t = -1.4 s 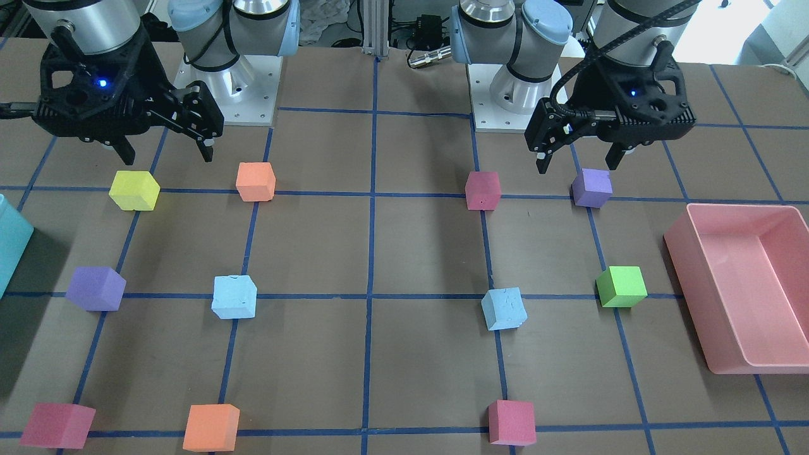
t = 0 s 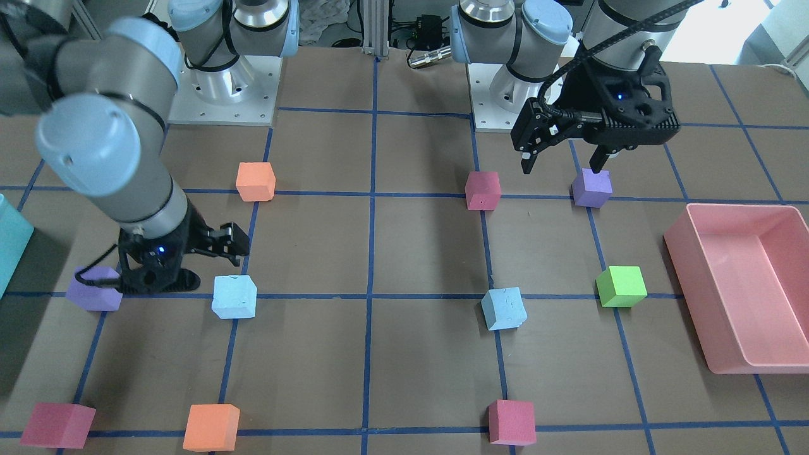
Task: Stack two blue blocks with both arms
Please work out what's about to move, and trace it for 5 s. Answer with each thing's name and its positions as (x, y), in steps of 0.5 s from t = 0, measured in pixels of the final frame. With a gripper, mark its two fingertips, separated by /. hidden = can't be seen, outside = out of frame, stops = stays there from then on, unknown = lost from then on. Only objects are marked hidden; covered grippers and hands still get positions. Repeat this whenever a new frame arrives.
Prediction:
light blue block: (234, 297) (234, 297) (258, 301) (300, 307) (324, 306) (345, 303) (367, 300) stops
light blue block: (503, 308) (503, 308) (503, 308) (503, 308) (503, 308) (503, 308) (503, 308) (453, 302) (404, 296) (384, 292) (376, 289)
robot's left gripper: (590, 170)/(527, 171) (578, 193)/(519, 194) (559, 240)/(507, 242) (548, 284)/(500, 290) (533, 303)/(488, 310) (525, 302)/(483, 309) (516, 309)/(491, 312) (479, 317)/(453, 319) (417, 298)/(390, 301) (384, 281)/(357, 284) (384, 284)/(357, 287)
robot's right gripper: (234, 259)/(176, 263) (254, 289)/(206, 294) (251, 293)/(222, 296) (313, 299)/(283, 302) (374, 294)/(347, 297) (379, 291)/(348, 294) (368, 269)/(311, 273) (255, 190)/(184, 196) (208, 161)/(140, 165) (205, 168)/(136, 169) (201, 175)/(131, 174)

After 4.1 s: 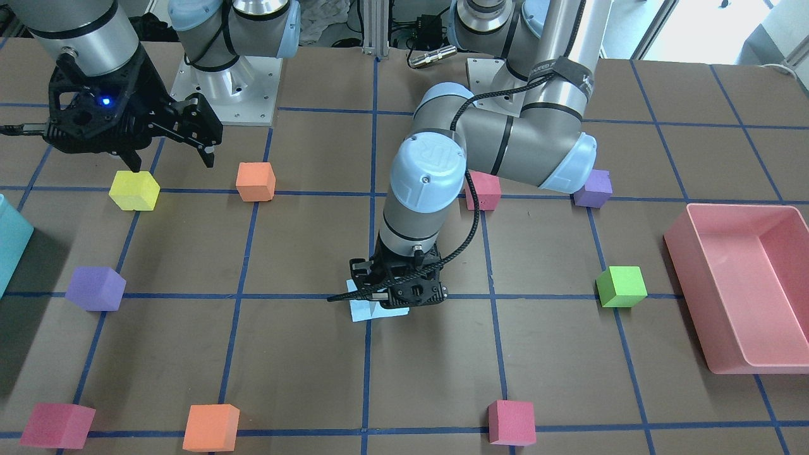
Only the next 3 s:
light blue block: (389, 294) (382, 291) (374, 288) (368, 286) stops
robot's left gripper: (404, 291)/(376, 294) (384, 281)/(357, 284) (383, 285)/(357, 288) (382, 285)/(356, 289) (390, 275)/(342, 282) (456, 263)/(402, 268) (600, 232)/(540, 229)

